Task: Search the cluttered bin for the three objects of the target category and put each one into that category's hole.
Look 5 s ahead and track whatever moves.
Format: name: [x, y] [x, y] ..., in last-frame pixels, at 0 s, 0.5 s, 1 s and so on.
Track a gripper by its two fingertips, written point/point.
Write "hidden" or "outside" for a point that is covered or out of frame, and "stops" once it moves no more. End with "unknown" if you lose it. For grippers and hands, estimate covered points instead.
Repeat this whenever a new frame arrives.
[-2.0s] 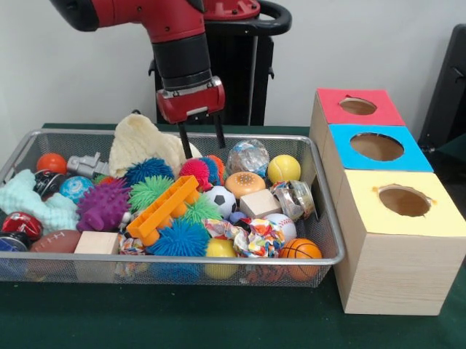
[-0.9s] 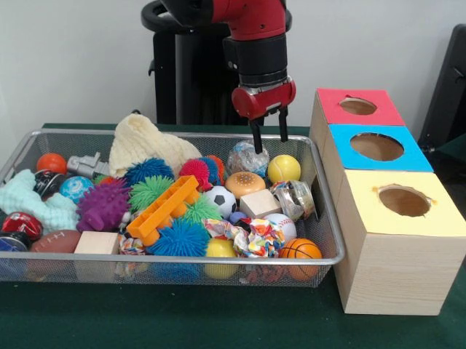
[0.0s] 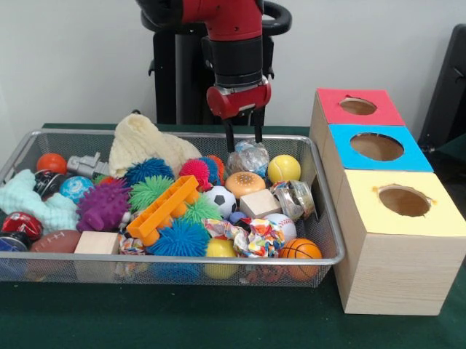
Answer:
gripper: [253, 145]/[236, 152] [261, 142]/[246, 148] [257, 138]/[242, 143] [249, 136]/[233, 141] [257, 134]/[242, 139] [260, 135]/[244, 140] [255, 141]/[238, 146] [263, 151]/[247, 157] [264, 158]/[264, 158] [262, 159]/[262, 159] [258, 159]/[258, 159]

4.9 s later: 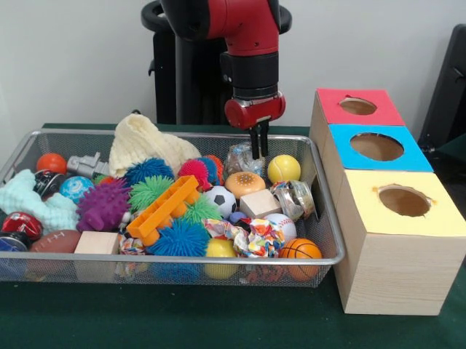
gripper: [259, 159]/[259, 159] [231, 141]/[231, 141] [185, 117]/[185, 117] [170, 111]/[170, 111] [210, 110]/[210, 110] [208, 108]/[208, 108] [181, 113]/[167, 114] [181, 112]/[163, 112] [191, 124]/[173, 124] [202, 125]/[184, 125] [207, 127]/[190, 127]

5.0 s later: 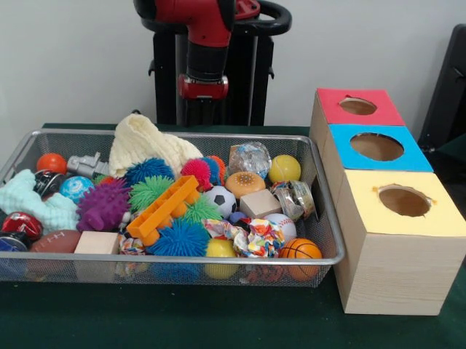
gripper: [207, 127]/[190, 127] [212, 127]/[195, 127] [226, 127]/[210, 128] [241, 127]/[225, 129] [256, 134]/[240, 137] [266, 153]/[249, 157] [235, 160]/[215, 161] [216, 158]/[196, 159] [237, 118]/[216, 117] [239, 94]/[216, 92] [238, 119]/[215, 117]

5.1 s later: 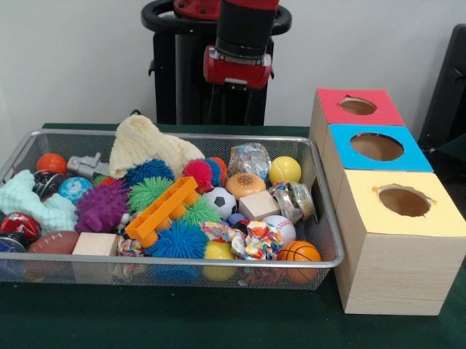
pink, blue and orange spiky toy: [205, 174] [205, 174] [205, 174] [205, 174] [205, 174] [202, 172] [206, 167] [214, 161] [215, 157] [217, 156] [220, 154]
small soccer ball: [219, 204] [219, 204] [219, 204] [219, 204] [217, 205] [210, 204] [218, 202] stops
gripper: [238, 129]/[215, 127] [253, 158]/[229, 156] [291, 166]/[270, 166] [295, 176]/[274, 176] [252, 194]/[229, 194] [211, 192]/[188, 190] [214, 181]/[192, 179] [224, 175]/[203, 172] [221, 169]/[200, 166] [222, 166]/[201, 163] [227, 161]/[206, 158]

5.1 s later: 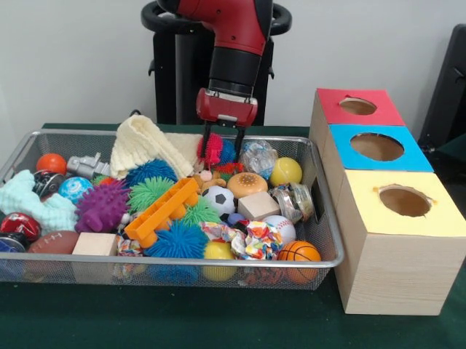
crumpled clear plastic wrapper: [258, 159] [261, 160] [268, 163] [268, 161] [263, 155] stops
pink, blue and orange spiky toy: [221, 154] [226, 156] [235, 157] [236, 157] [239, 155] stops
gripper: [227, 161]/[206, 158] [236, 162]/[215, 158] [248, 162]/[227, 159] [250, 161]/[230, 158] [272, 152]/[251, 150] [280, 117]/[259, 116] [269, 119]/[247, 119] [264, 132]/[241, 132] [282, 145]/[259, 145] [323, 152]/[301, 152] [302, 162]/[278, 162]

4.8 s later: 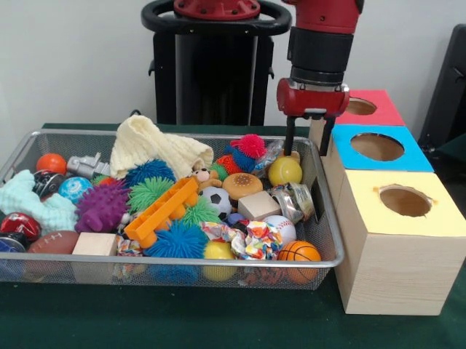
gripper: [321, 153]/[298, 153] [289, 166]/[265, 166] [215, 172]/[189, 170] [192, 156]/[168, 152] [222, 139]/[200, 136] [233, 122]/[212, 120] [235, 120]/[214, 118] [241, 125]/[220, 123] [238, 129]/[216, 127] [243, 132]/[221, 129] [276, 135]/[254, 132]

